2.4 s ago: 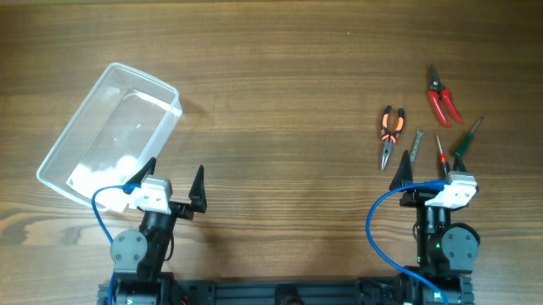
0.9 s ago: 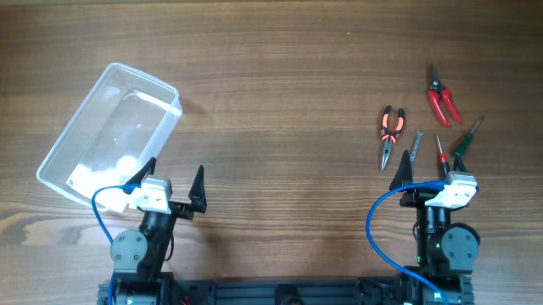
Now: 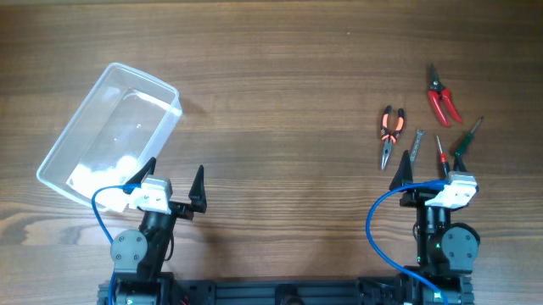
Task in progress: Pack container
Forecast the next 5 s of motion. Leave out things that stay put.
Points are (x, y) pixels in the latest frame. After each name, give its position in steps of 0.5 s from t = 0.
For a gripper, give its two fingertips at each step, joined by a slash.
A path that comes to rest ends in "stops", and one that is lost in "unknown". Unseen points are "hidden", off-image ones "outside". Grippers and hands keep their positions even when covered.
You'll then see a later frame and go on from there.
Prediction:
clear plastic container: (110, 137) (110, 137) (110, 137) (110, 137) (110, 137) (110, 137) (120, 132) (125, 126) (130, 119) (200, 120) (277, 130)
robot's left gripper: (155, 159)/(200, 167) (154, 159)/(199, 166) (134, 159)/(178, 152) (103, 174)/(148, 148) (61, 200)/(82, 152) (58, 210)/(75, 168) (86, 197)/(106, 170) (91, 191)/(103, 175) (101, 181)/(101, 181) (140, 140)/(140, 140) (218, 143)/(218, 143)
robot's right gripper: (407, 152)/(454, 157) (407, 152)/(454, 157) (392, 145)/(429, 147) (384, 123)/(426, 126) (385, 124)/(427, 129) stops

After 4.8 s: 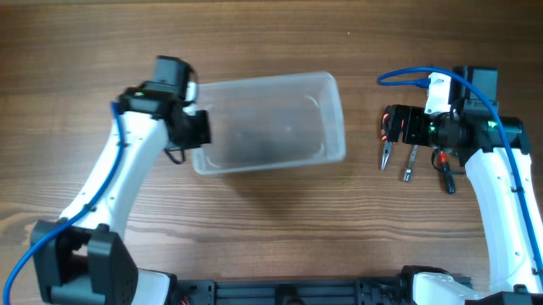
clear plastic container: (268, 124) (286, 138) stops
small metal socket wrench: (413, 155) (413, 155) (413, 155) (413, 155) (413, 155) (413, 155) (413, 155) (410, 154) (404, 154) (398, 153) (397, 152)
robot's left gripper: (199, 138)/(199, 138) (220, 145)/(222, 145) (197, 134)/(237, 134) (105, 125)/(153, 107) stops
robot's right gripper: (386, 122)/(428, 128) (385, 128)/(428, 133) (385, 129)/(427, 135) (398, 120)/(440, 135) (372, 127)/(408, 139) (380, 121)/(417, 132) (385, 121)/(420, 138) (386, 122)/(420, 138) (375, 128)/(406, 137) (369, 127)/(402, 137) (376, 94)/(416, 98)

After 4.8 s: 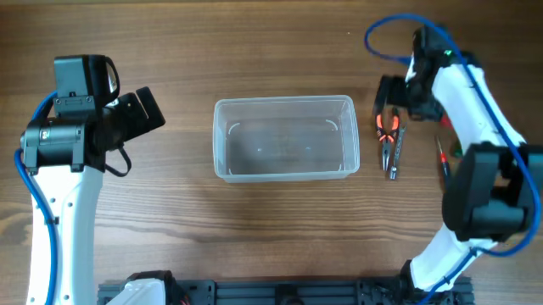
orange and black needle-nose pliers: (387, 136) (387, 136) (387, 136) (387, 136) (385, 136) (383, 136) (368, 125) (287, 135) (281, 150) stops
robot's right gripper: (380, 102)/(419, 111) (362, 102)/(402, 100) (354, 121)/(391, 119) (360, 125)/(380, 125) (365, 125)/(375, 125) (370, 125)/(373, 125) (375, 84)/(379, 84) (262, 137)/(263, 133) (262, 159)/(266, 146) (379, 64)/(432, 70) (387, 134)/(427, 149)

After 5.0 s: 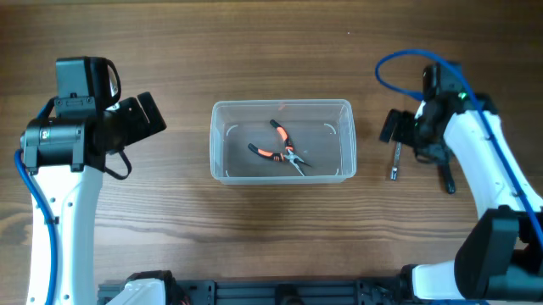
small metal socket wrench: (397, 152) (397, 152) (397, 152) (397, 153) (401, 154) (390, 154) (350, 151) (310, 149) (299, 159) stops
robot's right gripper: (384, 139)/(423, 154) (373, 153)/(409, 165) (376, 155)/(413, 163) (393, 156)/(410, 160) (400, 157)/(403, 158) (398, 158)/(401, 158) (367, 114)/(369, 113) (290, 148)/(291, 146) (286, 167)/(296, 148) (423, 96)/(476, 106) (438, 161)/(485, 185)

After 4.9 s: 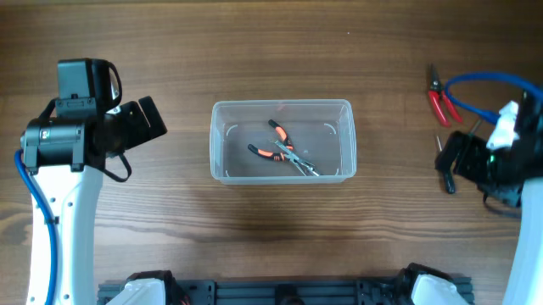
red and black screwdriver: (445, 164) (445, 164) (445, 164) (445, 164) (445, 164) (418, 121) hidden (261, 159) (260, 173) stops
robot's left gripper: (107, 138)/(154, 119) (107, 138)/(154, 119) (107, 136)/(154, 116) (107, 135)/(154, 116) (107, 135)/(154, 116) (106, 135)/(152, 115) (83, 142)/(126, 115) stops
robot's right gripper: (438, 159)/(486, 183) (430, 158)/(474, 173) (428, 165)/(468, 176) (430, 168)/(457, 173) (441, 169)/(447, 170) (418, 139)/(424, 139) (283, 117)/(285, 111) (267, 163)/(268, 154) (283, 98)/(306, 72) (434, 77)/(481, 76) (410, 106)/(448, 106)

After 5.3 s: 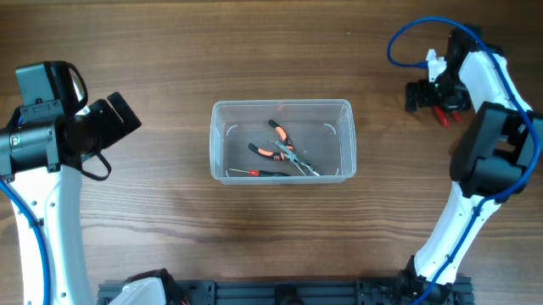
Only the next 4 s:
red-handled snips: (441, 97) (433, 97) (433, 96) (337, 90) (305, 109) (310, 134) (310, 141) stops
robot's right gripper: (407, 109)/(443, 108) (419, 108)/(429, 108) (423, 108)/(425, 108) (356, 70)/(359, 67) (306, 139)/(307, 137) (320, 137)/(324, 127) (352, 66)/(397, 51) (492, 122)/(520, 158) (464, 129)/(495, 157)

